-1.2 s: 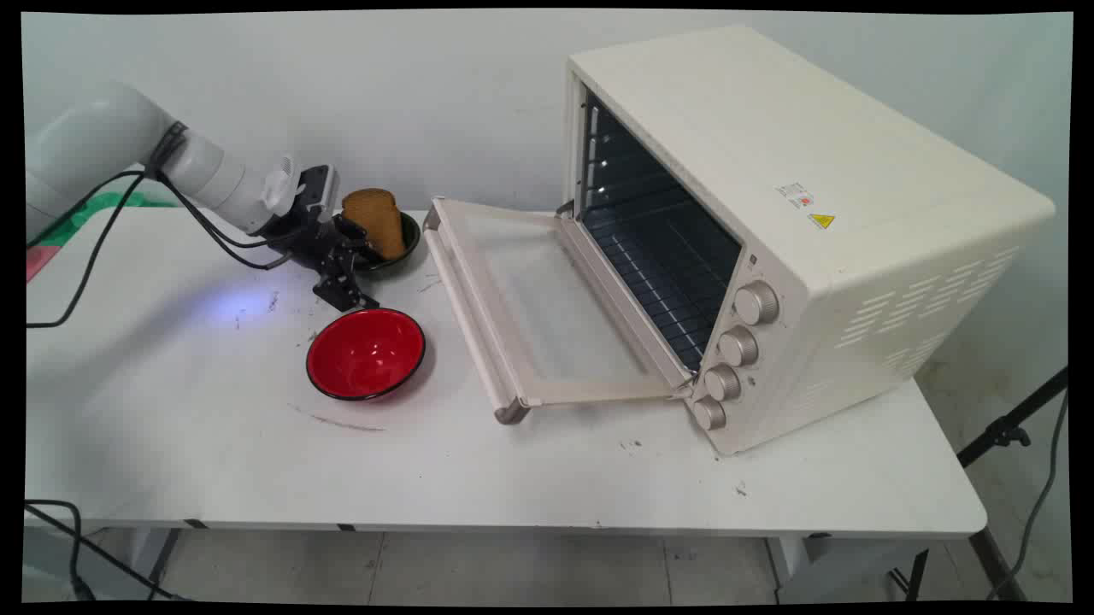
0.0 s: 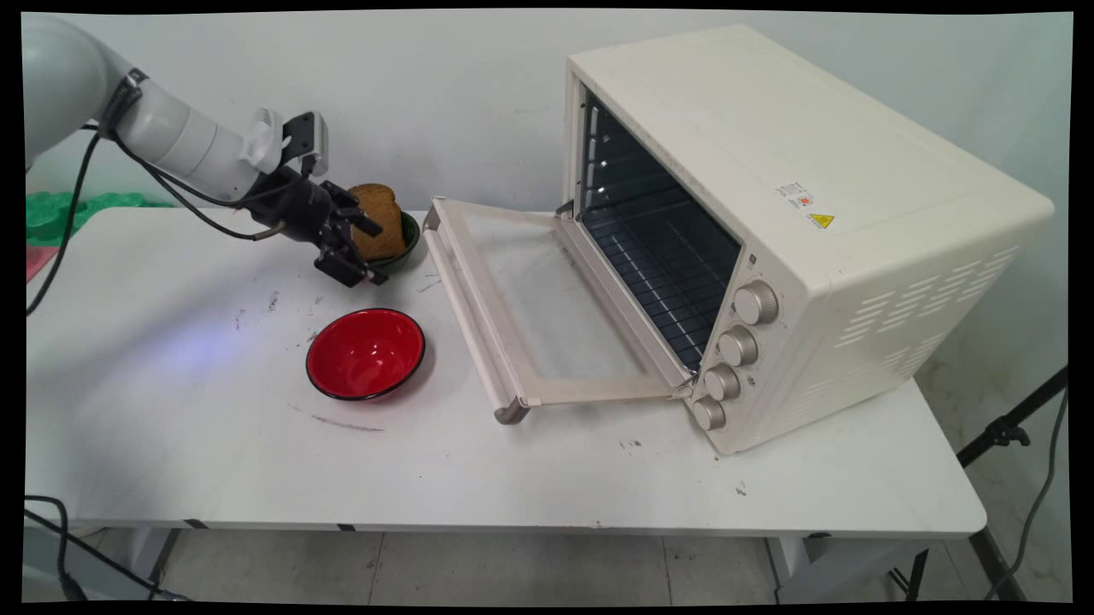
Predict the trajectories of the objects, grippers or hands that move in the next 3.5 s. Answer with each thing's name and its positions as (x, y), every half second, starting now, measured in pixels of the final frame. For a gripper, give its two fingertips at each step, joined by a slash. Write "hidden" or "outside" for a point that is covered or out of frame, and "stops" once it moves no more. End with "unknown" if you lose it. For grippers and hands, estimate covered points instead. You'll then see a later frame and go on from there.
cream oven door with glass window: (544, 302) (544, 302) (544, 302) (544, 301) (549, 293) (556, 280) (572, 262) (585, 249)
black robot gripper: (380, 280)/(378, 231) (399, 290)/(408, 266) (423, 300)/(437, 291) (455, 309)/(467, 301) (473, 306)/(487, 296) (487, 289)/(501, 279) (511, 257)/(524, 248) (530, 232)/(542, 224)

